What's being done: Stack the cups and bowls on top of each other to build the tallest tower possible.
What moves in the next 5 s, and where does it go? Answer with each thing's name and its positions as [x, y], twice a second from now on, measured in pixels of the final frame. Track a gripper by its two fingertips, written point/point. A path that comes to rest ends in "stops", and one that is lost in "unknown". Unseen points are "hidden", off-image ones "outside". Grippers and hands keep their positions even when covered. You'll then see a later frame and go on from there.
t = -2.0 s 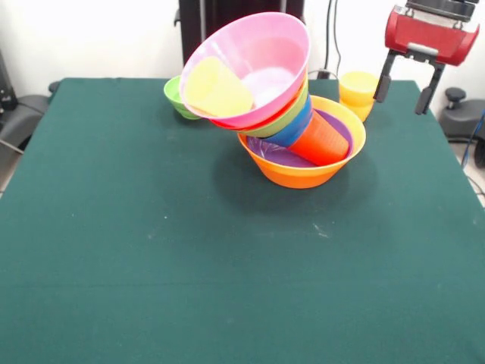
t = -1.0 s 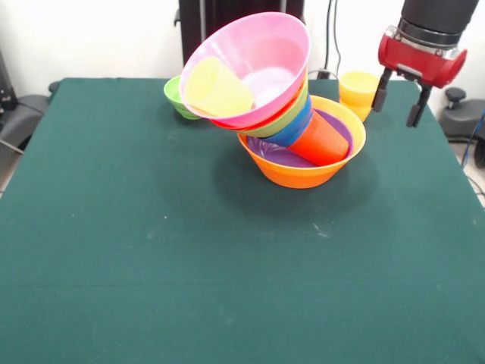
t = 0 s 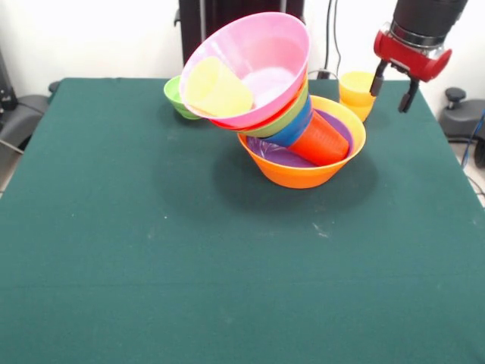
yellow plastic cup: [359, 96] [359, 96] [359, 96] [359, 96] [359, 96] [358, 100] [361, 110] [360, 106] [355, 101] [343, 98] [323, 101]
gripper: [400, 112]/[378, 100] [419, 105]/[398, 93] [413, 95]/[393, 84] [386, 94]/[368, 82] [378, 101]/[359, 88] [387, 125]/[367, 114] [391, 128]/[371, 118] [394, 120]/[375, 110] [381, 112]/[363, 101] [362, 107]/[344, 95] [335, 107]/[327, 101]

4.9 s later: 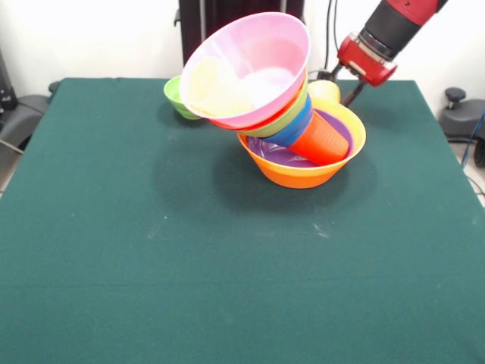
yellow plastic cup: [323, 101] [321, 104] [329, 107] [351, 106] [383, 93] [397, 45] [385, 9] [376, 0] hidden hidden [266, 0]
large orange bowl: [302, 143] [302, 148] [302, 152] stops
purple bowl: [300, 140] [301, 146] [301, 150] stops
red ribbed cup: [316, 139] [316, 145] [314, 150] stops
gripper: [343, 109]/[328, 96] [330, 115]/[330, 115] [340, 126]/[340, 126] [368, 121]/[368, 121] [401, 107]/[401, 107] [423, 62]/[423, 62] [415, 8]/[415, 8] outside outside outside outside

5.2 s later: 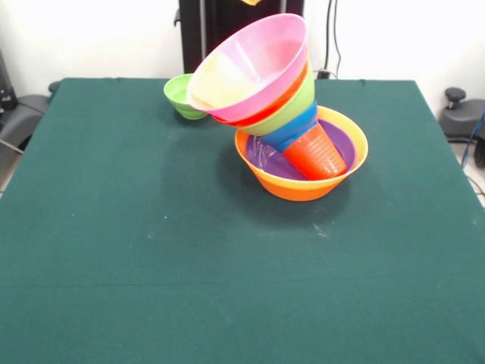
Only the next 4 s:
yellow plastic cup: [266, 0] [266, 0] [272, 5] [278, 55] [267, 251] [308, 336] [316, 358] [316, 356] [318, 347]
gripper: outside outside outside [320, 15]/[307, 11] [328, 17]/[303, 10] [328, 17]/[303, 10] [329, 17]/[304, 10] [330, 18]/[304, 11] [324, 15]/[300, 8]

